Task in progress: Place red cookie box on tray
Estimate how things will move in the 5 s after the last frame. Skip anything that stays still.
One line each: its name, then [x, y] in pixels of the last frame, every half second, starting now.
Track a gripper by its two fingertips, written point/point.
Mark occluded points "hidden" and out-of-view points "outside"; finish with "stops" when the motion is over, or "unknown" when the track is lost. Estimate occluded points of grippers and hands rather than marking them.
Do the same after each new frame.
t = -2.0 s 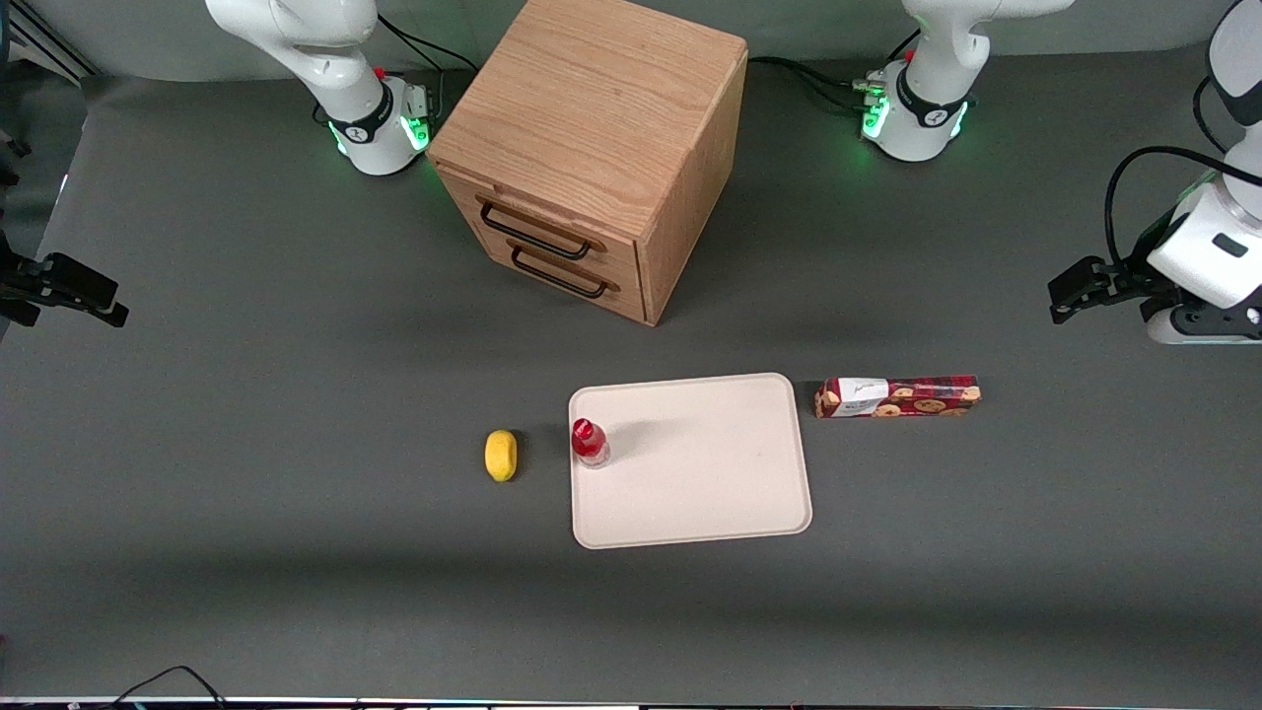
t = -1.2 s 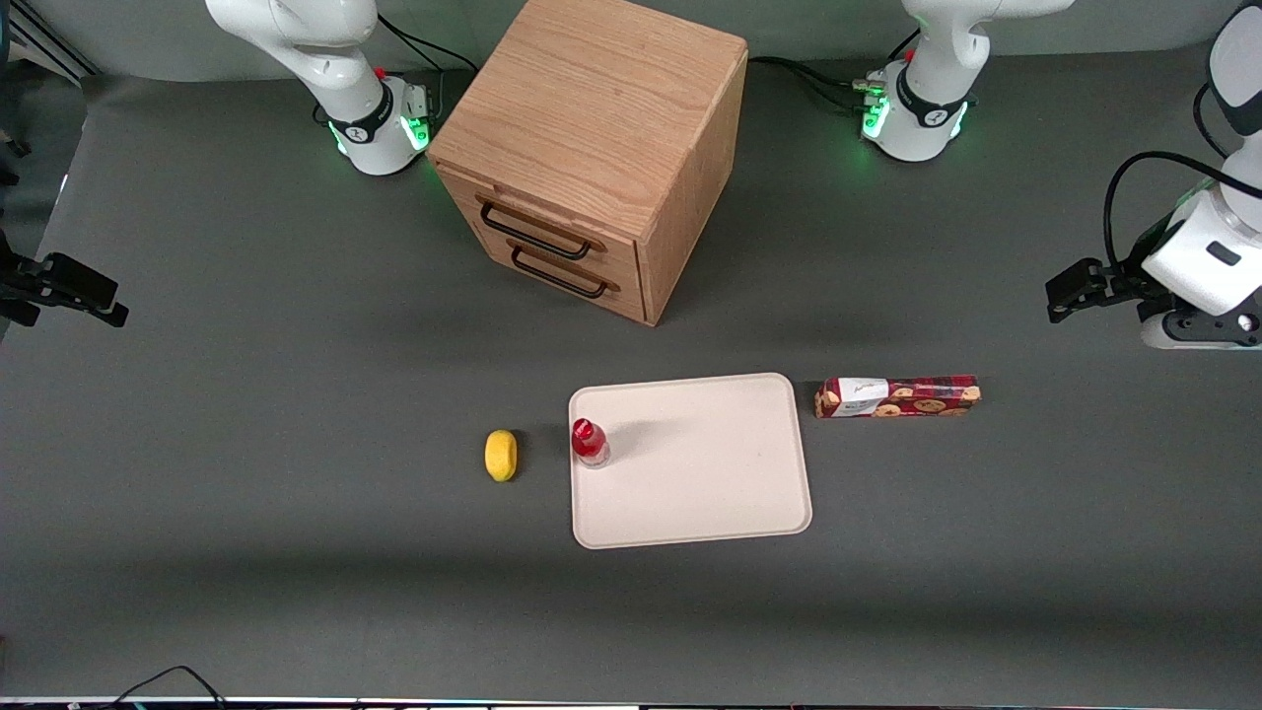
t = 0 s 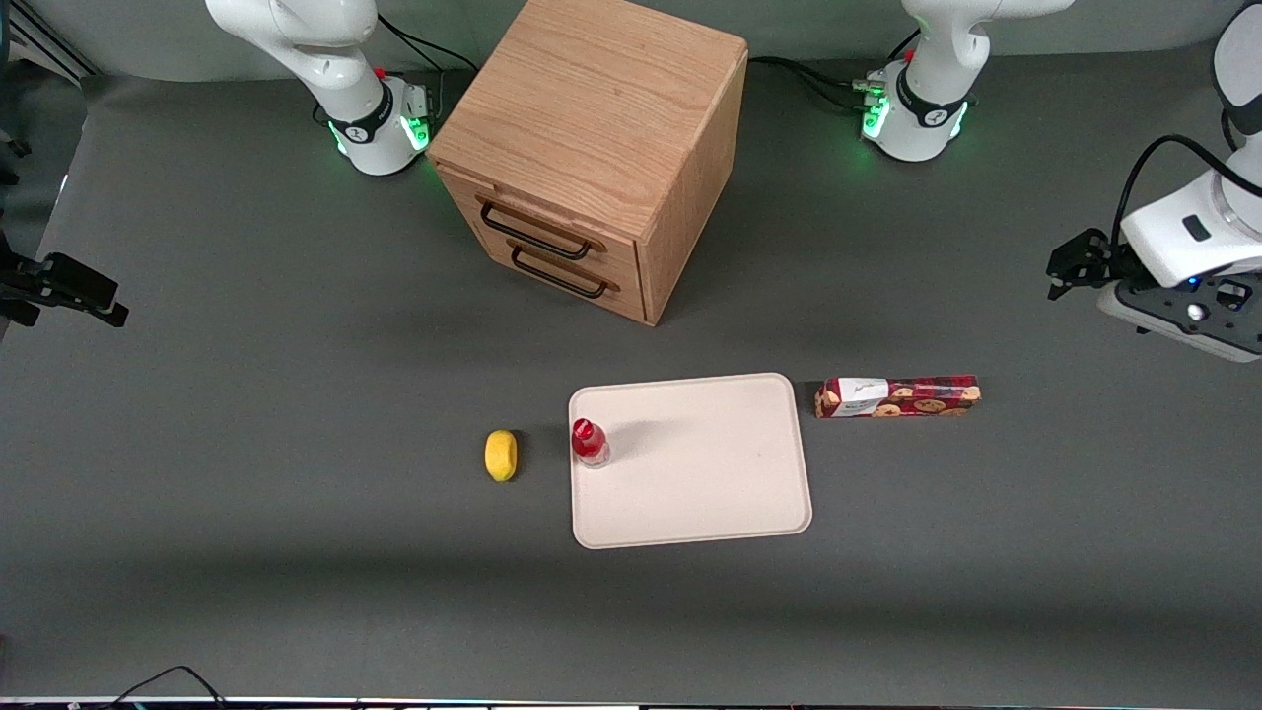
red cookie box: [897, 396] [897, 396] [897, 396] [897, 396] [897, 396] [897, 396] [896, 394] [896, 392] [894, 383] [901, 392] [963, 391]
gripper: [1054, 294]/[1135, 325] [1058, 296]/[1105, 361] [1006, 312]/[1026, 378] [935, 326]/[949, 384] [915, 332]/[927, 387] [904, 346]/[915, 398] [897, 352]/[908, 404] [890, 350]/[900, 400] [891, 370]/[895, 387] [904, 388]/[905, 393] [976, 390]/[977, 396]

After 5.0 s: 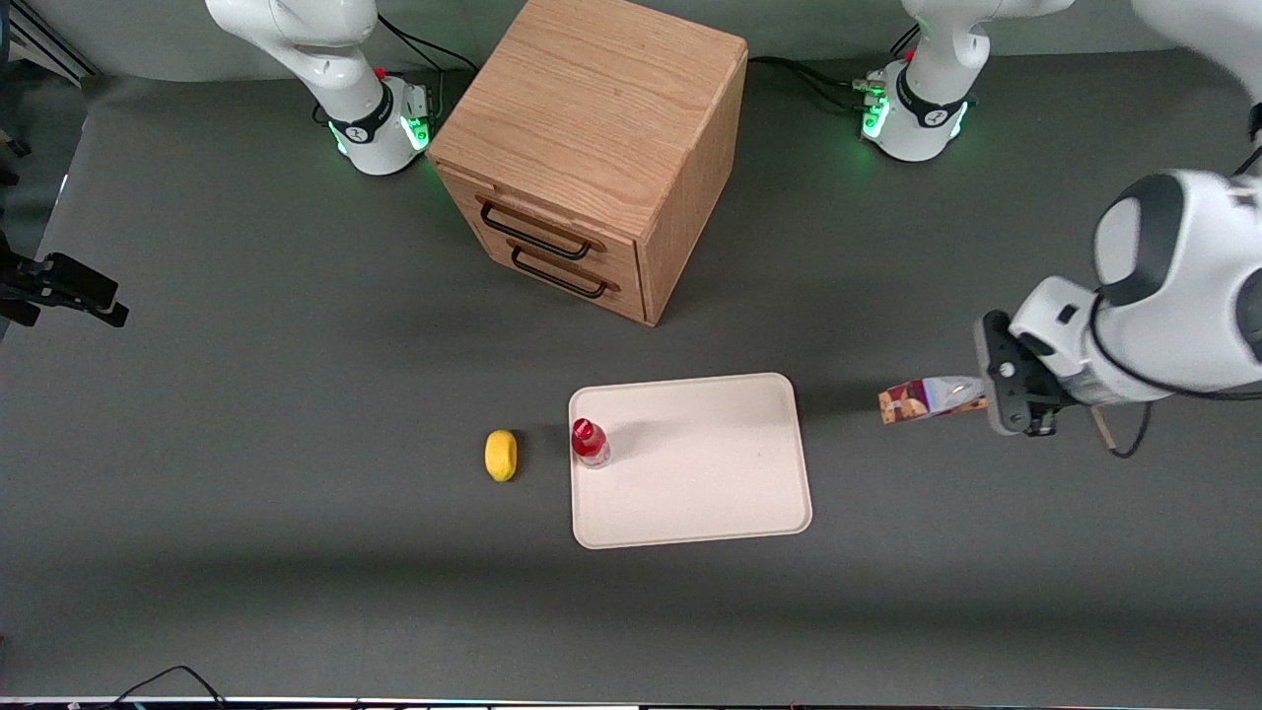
red cookie box: [968, 391] [942, 383] [917, 375] [863, 381] [805, 405] [776, 422] [775, 428] stops
gripper: [984, 387]/[985, 392] [1026, 370]/[1028, 376] [960, 361]/[965, 366] [856, 373]/[862, 375] [784, 400]/[789, 400] [769, 422]/[773, 422] [765, 431]/[770, 431] [764, 432]/[773, 431] [748, 437]/[798, 434] [796, 436]/[857, 436] [920, 361]/[996, 373]

